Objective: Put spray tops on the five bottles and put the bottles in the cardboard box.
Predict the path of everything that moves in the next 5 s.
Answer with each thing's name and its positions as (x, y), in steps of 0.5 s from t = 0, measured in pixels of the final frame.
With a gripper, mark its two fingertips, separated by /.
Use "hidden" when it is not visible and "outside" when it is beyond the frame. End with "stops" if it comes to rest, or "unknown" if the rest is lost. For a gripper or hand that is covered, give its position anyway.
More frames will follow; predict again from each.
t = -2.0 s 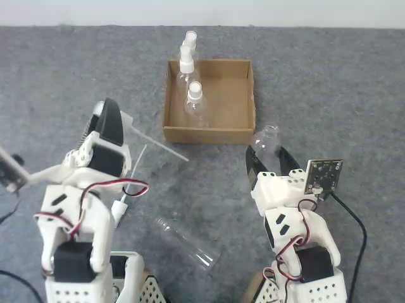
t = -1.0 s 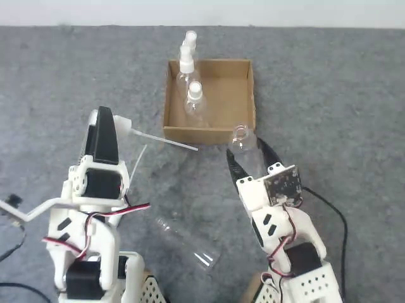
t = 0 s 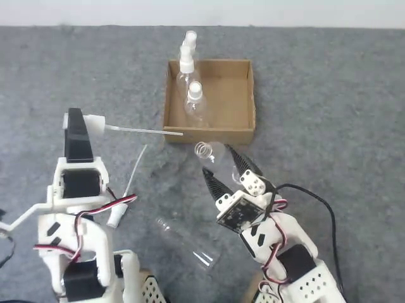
clear plastic bottle: (220, 163) (219, 164) (219, 164) (212, 170) (210, 172) (210, 172) (211, 172) (212, 173) (212, 172) (213, 171) (216, 171)
white spray top with tube: (109, 127) (118, 129) (132, 134) (148, 140) (167, 148) (179, 152) (190, 155) (194, 157) (195, 157) (196, 159) (199, 160)
left gripper: (70, 116)/(75, 109) (81, 115)/(88, 108) (97, 117)/(106, 110) (117, 120)/(126, 114) (140, 126)/(150, 120) (157, 131)/(168, 127) (173, 134)/(185, 133) (178, 136)/(191, 135) (179, 137)/(193, 137) (179, 142)/(193, 142) (181, 149)/(201, 149)
right gripper: (203, 168)/(226, 145) (202, 168)/(224, 145) (201, 169)/(223, 145) (194, 175)/(214, 150) (191, 178)/(211, 152) (191, 178)/(212, 152) (192, 178)/(213, 152) (192, 179)/(214, 154) (192, 179)/(215, 155) (193, 178)/(216, 154) (196, 178)/(218, 152)

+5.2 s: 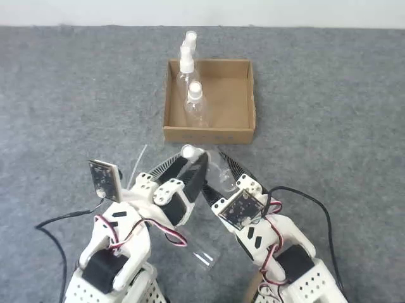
clear plastic bottle: (217, 170) (216, 171) (215, 172) (215, 173) (212, 176) (209, 178) (207, 181) (204, 184) (204, 185) (205, 187) (205, 189)
white spray top with tube: (201, 160) (200, 160) (199, 161) (200, 162) (198, 163) (196, 164) (193, 166) (190, 169) (193, 171) (195, 174) (196, 176)
left gripper: (183, 152)/(206, 152) (181, 155)/(214, 157) (175, 155)/(204, 156) (159, 147)/(186, 146) (150, 146)/(167, 145) (140, 145)/(149, 144) (147, 146)/(152, 146) (165, 148)/(169, 151) (173, 152)/(177, 155) (177, 155)/(180, 157) (178, 159)/(183, 161)
right gripper: (198, 179)/(219, 151) (198, 180)/(219, 153) (198, 179)/(217, 154) (195, 178)/(217, 155) (192, 180)/(215, 156) (189, 181)/(212, 158) (186, 184)/(209, 160) (182, 187)/(205, 162) (183, 188)/(206, 164) (184, 191)/(207, 167) (185, 193)/(207, 169)

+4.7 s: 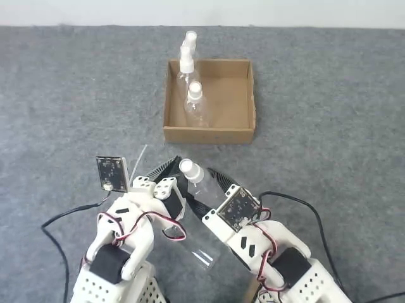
clear plastic bottle: (205, 188) (206, 190) (206, 191) (206, 192) (204, 190) (215, 184) (226, 172) (225, 153) (232, 104) (235, 73) (240, 59)
white spray top with tube: (196, 175) (197, 177) (199, 178) (199, 180) (197, 179) (208, 173) (219, 164) (220, 145) (227, 88) (232, 55) (239, 41)
left gripper: (177, 156)/(181, 158) (179, 162)/(184, 163) (182, 163)/(186, 165) (181, 163)/(185, 165) (160, 157)/(165, 157) (134, 150)/(138, 150) (125, 147)/(129, 147) (126, 148)/(130, 147) (126, 148)/(130, 147) (126, 148)/(130, 147) (122, 148)/(125, 147)
right gripper: (184, 191)/(207, 167) (185, 194)/(208, 170) (186, 195)/(209, 170) (186, 195)/(208, 171) (185, 193)/(207, 169) (196, 186)/(219, 165) (205, 174)/(232, 153) (204, 156)/(235, 132) (212, 105)/(244, 86) (216, 73)/(248, 61) (224, 57)/(253, 49)

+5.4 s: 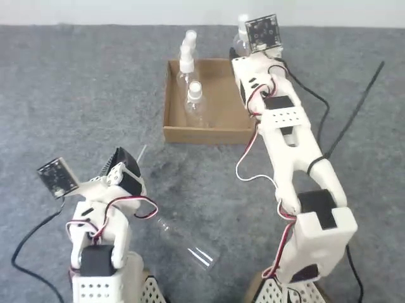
clear plastic bottle: (245, 52) (239, 68) (239, 71) stops
white spray top with tube: (244, 34) (237, 51) (237, 54) (241, 54) stops
left gripper: (117, 148)/(121, 147) (117, 148)/(121, 147) (117, 148)/(121, 147) (117, 148)/(121, 147) (118, 149)/(122, 148) (118, 149)/(122, 148) (92, 151)/(97, 150) (74, 155)/(78, 153) (66, 157)/(70, 155) (61, 156)/(64, 154) (31, 156)/(34, 153)
right gripper: (231, 48)/(257, 43) (225, 63)/(251, 57) (225, 66)/(251, 60) (226, 69)/(258, 64) (227, 78)/(261, 71) (231, 80)/(265, 73) (237, 87)/(273, 80) (244, 121)/(279, 111) (224, 174)/(256, 156) (193, 223)/(216, 197) (163, 243)/(179, 215)

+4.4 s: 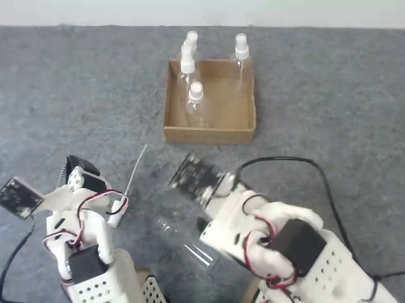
clear plastic bottle: (189, 244) hidden hidden hidden hidden (197, 243) (201, 243) (212, 244) (223, 243) (226, 241) (231, 238)
left gripper: (66, 157)/(70, 155) (37, 156)/(40, 154) (29, 155)/(32, 152) stops
right gripper: (199, 218)/(223, 194) (169, 239)/(186, 211) (166, 242)/(183, 216) (171, 242)/(189, 218) (176, 243)/(195, 221) (181, 244)/(201, 224) (189, 243)/(209, 224) (199, 242)/(220, 224) (207, 241)/(225, 222) (202, 231)/(221, 212) (203, 228)/(223, 209)

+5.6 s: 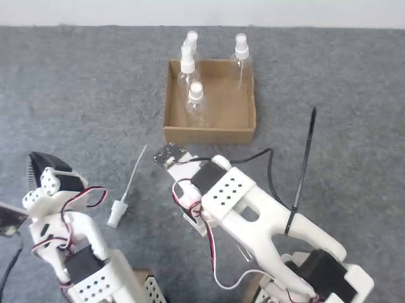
right gripper: (213, 234)/(234, 215) (220, 235)/(239, 217) (221, 238)/(241, 219) (223, 242)/(243, 221) (224, 245)/(244, 224) (221, 239)/(240, 219) (215, 231)/(233, 211) (214, 228)/(230, 210) stops

